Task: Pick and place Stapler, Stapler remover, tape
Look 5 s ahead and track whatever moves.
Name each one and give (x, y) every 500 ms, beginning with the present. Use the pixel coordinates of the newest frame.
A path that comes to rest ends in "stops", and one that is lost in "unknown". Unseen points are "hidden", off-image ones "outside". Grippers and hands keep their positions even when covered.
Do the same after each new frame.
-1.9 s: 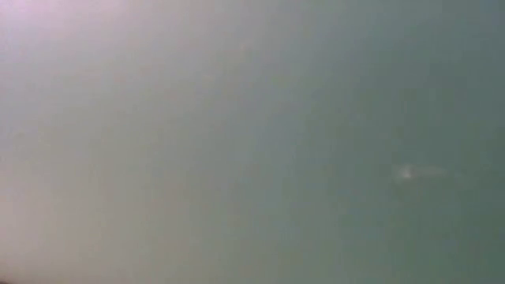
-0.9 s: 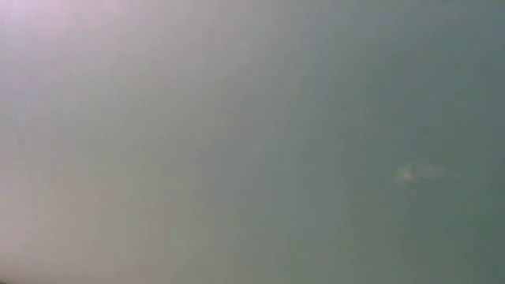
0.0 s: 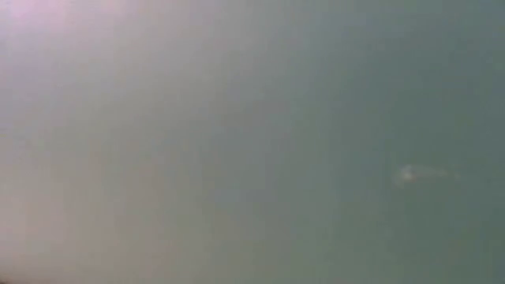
teal plastic bin: (254, 141) (254, 141) (254, 141) (267, 139) (290, 137) (307, 135) (333, 132) (357, 129) stops

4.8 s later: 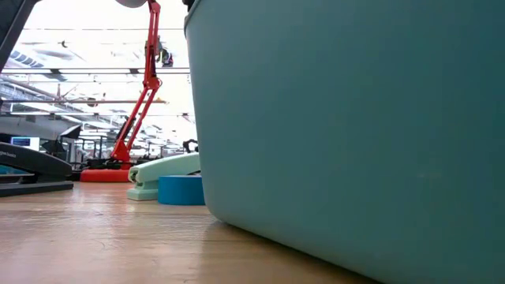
teal plastic bin: (358, 129) (358, 129) (358, 129) (318, 135) (288, 138) (298, 135) (307, 131) stops

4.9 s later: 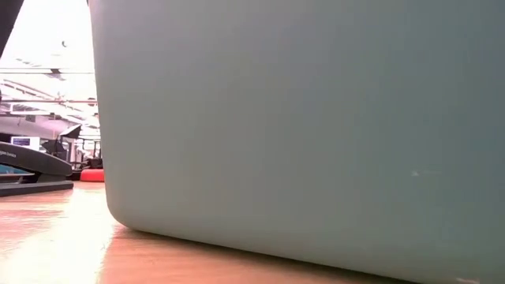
teal plastic bin: (308, 129) (308, 129) (305, 130) (284, 132) (252, 140) stops

